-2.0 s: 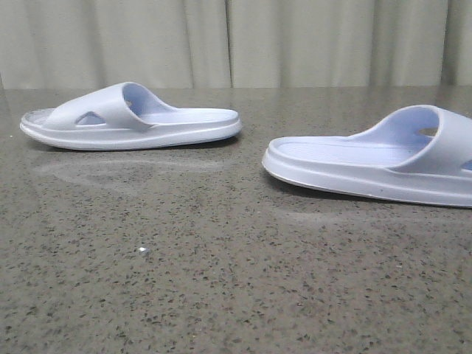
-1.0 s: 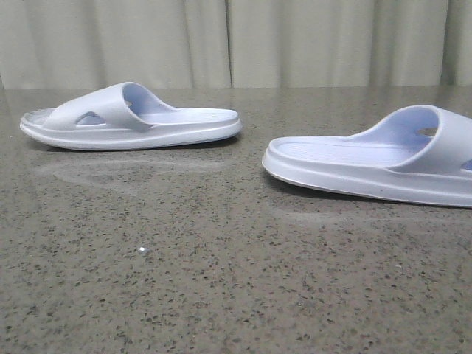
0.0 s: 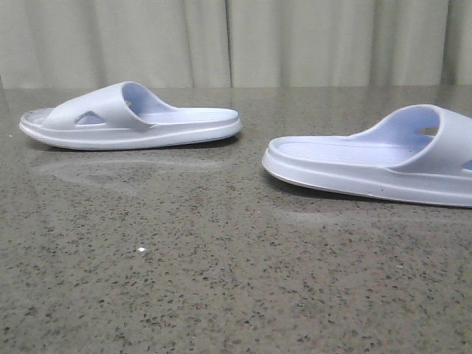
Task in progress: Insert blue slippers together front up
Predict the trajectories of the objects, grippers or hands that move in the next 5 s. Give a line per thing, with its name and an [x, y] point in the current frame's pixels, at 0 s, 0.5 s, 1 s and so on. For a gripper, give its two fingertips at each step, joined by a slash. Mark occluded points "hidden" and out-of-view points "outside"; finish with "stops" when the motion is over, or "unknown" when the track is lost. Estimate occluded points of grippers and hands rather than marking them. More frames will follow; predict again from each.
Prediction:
pale blue slipper: [131, 122] [131, 122] [131, 122] [131, 122] [131, 122] [131, 122] [131, 122] [131, 122] [131, 121] [109, 103] [99, 75]
pale blue slipper: [400, 161] [400, 161] [400, 161] [400, 161] [400, 161] [398, 161] [395, 160] [395, 160] [395, 160] [381, 91] [365, 29]
left gripper: outside outside outside outside outside outside outside [35, 111]/[1, 124] [56, 113]/[31, 133] [29, 71]/[14, 87] [7, 38]/[1, 50]

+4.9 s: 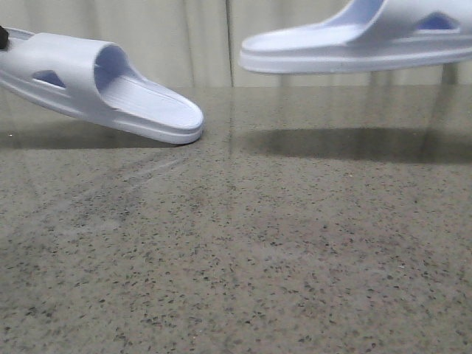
pale blue slipper: [91, 89] [129, 16] [131, 10] [156, 40] [167, 75] [166, 88] [161, 101] [157, 125] stops
pale blue slipper: [371, 36] [342, 0] [338, 0] [305, 36] [267, 66] [250, 72] [241, 73] [235, 88] stops
left gripper: [7, 38]/[1, 50] outside outside [78, 15]/[58, 29] [88, 31]/[68, 44] [91, 41]/[71, 53] [79, 46]/[57, 71] [35, 61]/[10, 102] outside outside outside
right gripper: outside outside outside [375, 60]/[382, 74] [345, 67]/[352, 80] [327, 66]/[334, 81] [349, 55]/[355, 73] [392, 48]/[398, 68] outside outside outside

